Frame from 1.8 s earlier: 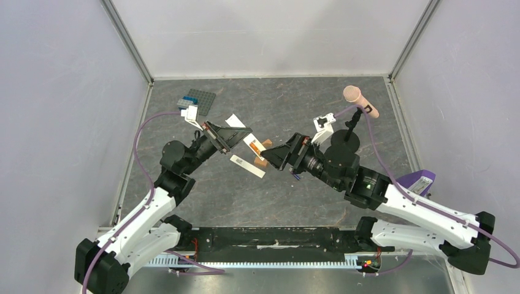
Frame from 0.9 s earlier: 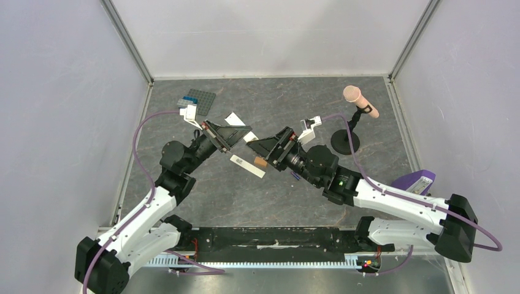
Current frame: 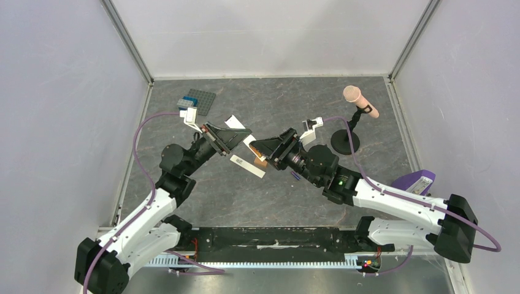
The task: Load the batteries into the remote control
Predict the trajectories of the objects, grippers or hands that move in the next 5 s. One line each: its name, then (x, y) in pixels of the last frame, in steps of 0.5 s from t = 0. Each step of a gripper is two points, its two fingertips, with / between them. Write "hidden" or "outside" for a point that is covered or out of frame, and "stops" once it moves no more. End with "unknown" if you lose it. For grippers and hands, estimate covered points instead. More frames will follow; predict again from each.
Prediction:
white remote control: (246, 138) (246, 139) (246, 140) (242, 150) (242, 155) (242, 159) (244, 160) (246, 161) (251, 161) stops
blue-purple battery: (296, 175) (296, 175) (296, 175) (296, 175) hidden hidden hidden (284, 162) (275, 170) (265, 174) (262, 171)
robot's left gripper: (249, 129)/(250, 130) (249, 129)/(249, 128) (248, 129)/(248, 128) (242, 144)/(244, 143) (242, 150)/(244, 149) (242, 153)/(244, 152) (242, 152)/(244, 151) (245, 152)/(247, 152) (254, 157)/(256, 156) stops
robot's right gripper: (251, 143)/(256, 149) (252, 143)/(256, 148) (260, 139)/(267, 146) (285, 159)/(304, 157) (293, 171)/(308, 165) (293, 176)/(301, 172) (296, 177)/(299, 175) (289, 171)/(289, 171) (272, 171)/(272, 171) (268, 180)/(268, 180) (264, 176)/(265, 175)

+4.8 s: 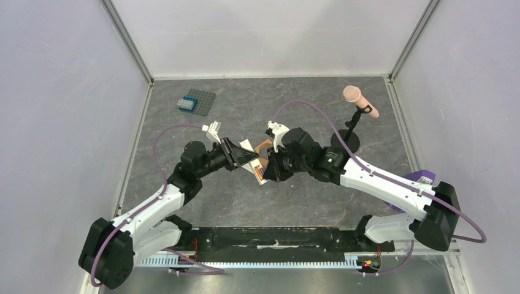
white remote control: (253, 162) (254, 161) (254, 161) (255, 157) (253, 153) (252, 151) (252, 152) (252, 151) (253, 150) (256, 155) (258, 158)
blue-purple battery: (262, 171) (262, 171) (262, 170) hidden (263, 160) (261, 157) (260, 157) (260, 157) (261, 158) (263, 165) (264, 168)
robot's left gripper: (256, 156)/(258, 154) (257, 157)/(258, 155) (258, 154)/(259, 153) (259, 151)/(259, 148) (256, 145)/(255, 142) (255, 145)/(253, 141) (254, 145)/(253, 142) (256, 145)/(255, 142) (258, 144)/(258, 142) (260, 149)/(260, 147) (261, 152)/(262, 151)
robot's right gripper: (265, 175)/(265, 175) (262, 176)/(266, 174) (261, 173)/(270, 169) (266, 168)/(279, 162) (270, 161)/(280, 155) (267, 158)/(277, 154) (265, 159)/(273, 156) (262, 161)/(270, 160) (260, 165)/(266, 164) (261, 162)/(270, 160) (257, 161)/(266, 157)

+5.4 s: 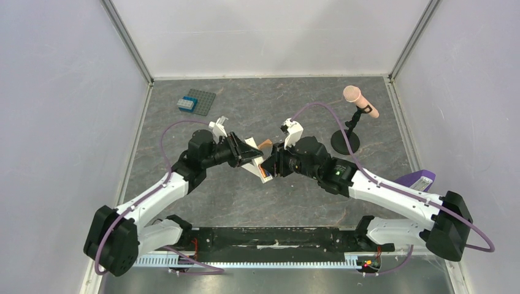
white remote control: (259, 160) (260, 158) (269, 158) (272, 160) hidden hidden (243, 151) (247, 157) (269, 166) (281, 168) (282, 167)
blue-purple battery: (265, 171) (265, 167) (271, 167) hidden (281, 183) (282, 187) hidden hidden hidden hidden hidden
robot's left gripper: (260, 155)/(262, 153) (257, 152)/(260, 151) (272, 154)/(276, 154) (269, 155)/(273, 156) (273, 154)/(277, 156) (256, 144)/(261, 145) (242, 145)/(247, 145) (245, 150)/(249, 150) (275, 163)/(277, 162) (285, 163)/(287, 162) (285, 162)/(287, 161)
robot's right gripper: (262, 164)/(268, 161) (276, 164)/(284, 163) (282, 176)/(292, 175) (279, 176)/(293, 175) (282, 180)/(295, 181) (279, 180)/(289, 181) (282, 185)/(290, 185) (282, 187)/(283, 187) (283, 183)/(284, 183) (292, 180)/(292, 180) (292, 177)/(293, 177)

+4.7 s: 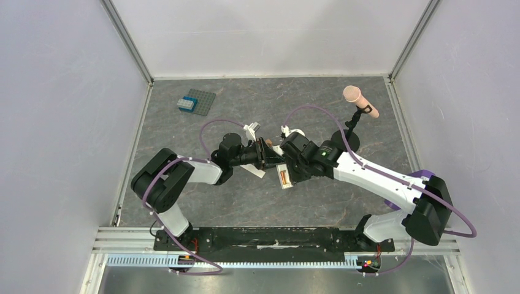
white remote control: (282, 167) (282, 167) (282, 167) (282, 168) (282, 167) (269, 166) (256, 162) (251, 159) (251, 158) (253, 159) (263, 161)
blue-purple battery: hidden hidden hidden (297, 188) (292, 198) (292, 198) hidden hidden hidden hidden (271, 171)
robot's left gripper: (285, 162)/(287, 161) (285, 163)/(287, 161) (286, 162)/(287, 160) (285, 163)/(286, 161) (284, 162)/(285, 160) (270, 162)/(272, 161) (253, 154)/(256, 153) (250, 154)/(253, 152) (251, 153)/(253, 151) (253, 153)/(255, 152) (265, 156)/(267, 155)
robot's right gripper: (292, 178)/(293, 178) (292, 177)/(292, 177) (289, 177)/(290, 177) (288, 178)/(291, 177) (286, 175)/(292, 173) (296, 196)/(305, 192) (287, 202)/(292, 192) (291, 203)/(291, 193) (292, 201)/(292, 197) (289, 197)/(290, 197) (273, 177)/(273, 177)

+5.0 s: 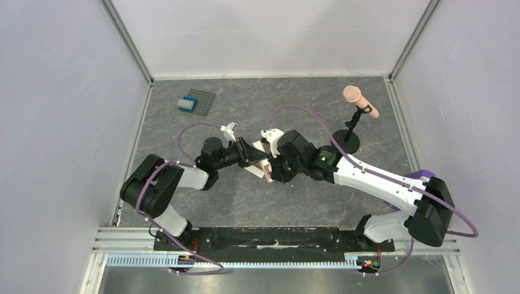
white remote control: (264, 162) (266, 162) (266, 161) (266, 161) (266, 162) (267, 162) (268, 162) (268, 153) (265, 142) stops
blue-purple battery: (271, 171) (273, 171) (274, 170) (274, 170) (274, 171) (274, 171) hidden (275, 161) (273, 149) stops
robot's left gripper: (267, 156)/(268, 155) (270, 155)/(271, 154) (270, 155)/(271, 154) (269, 158)/(270, 157) (269, 158)/(270, 157) (269, 157)/(270, 156) (270, 156)/(271, 154) (271, 148)/(271, 146) (269, 135)/(267, 132) stops
robot's right gripper: (273, 176)/(273, 176) (278, 173)/(278, 172) (277, 172)/(278, 172) (277, 168)/(277, 168) (275, 169)/(275, 168) (273, 172)/(276, 171) (269, 171)/(282, 166) (276, 162)/(291, 160) (279, 152)/(289, 151) (278, 149)/(287, 149) (277, 151)/(284, 152)

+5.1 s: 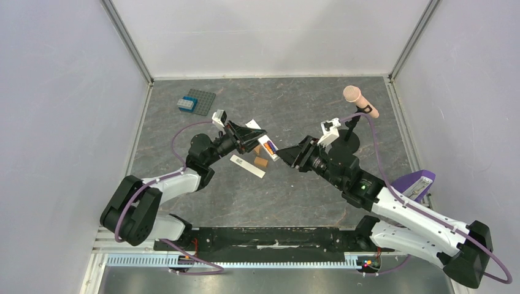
white remote control: (262, 141) (262, 143) (262, 144) (262, 145) (263, 149) (264, 148) (266, 154) (268, 160) stops
blue-purple battery: (271, 147) (271, 151) (271, 152) (270, 155) (270, 158) (272, 158) (272, 166) (272, 173) stops
robot's left gripper: (267, 135)/(267, 132) (266, 138)/(266, 135) (266, 138)/(266, 136) (266, 140)/(267, 139) (266, 143)/(268, 142) (267, 142)/(269, 141) (269, 144)/(270, 143) (274, 154)/(274, 154) stops
robot's right gripper: (277, 151)/(283, 152) (277, 155)/(284, 157) (277, 156)/(283, 158) (277, 160)/(280, 161) (277, 163)/(280, 165) (279, 162)/(287, 165) (277, 158)/(291, 161) (268, 170)/(281, 162) (266, 174)/(273, 167) stops

